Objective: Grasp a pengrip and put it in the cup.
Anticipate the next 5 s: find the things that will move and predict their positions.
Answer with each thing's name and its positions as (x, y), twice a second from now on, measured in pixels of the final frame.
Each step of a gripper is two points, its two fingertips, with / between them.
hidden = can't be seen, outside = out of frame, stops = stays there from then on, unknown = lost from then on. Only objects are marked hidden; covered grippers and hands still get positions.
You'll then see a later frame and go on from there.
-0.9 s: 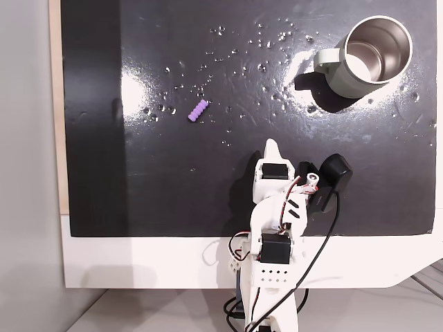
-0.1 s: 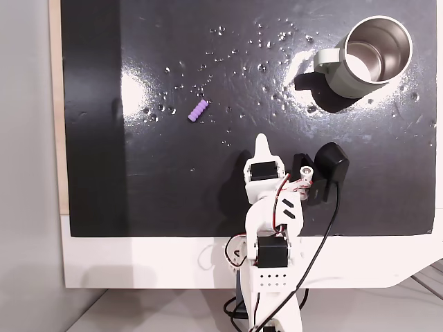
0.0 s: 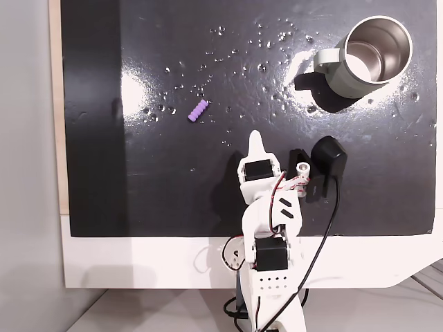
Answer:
purple pen grip: (198, 111) (198, 111) hidden hidden hidden hidden hidden hidden hidden hidden (351, 59)
gripper: (259, 137)/(259, 137) (235, 112)/(235, 112) (214, 111)/(214, 111) (208, 112)/(202, 99) (202, 121)/(195, 109) (205, 121)/(200, 113) (209, 117)/(208, 117) (238, 82)/(238, 82) (353, 80)/(353, 79) (380, 64)/(380, 63) (378, 63)/(380, 48)

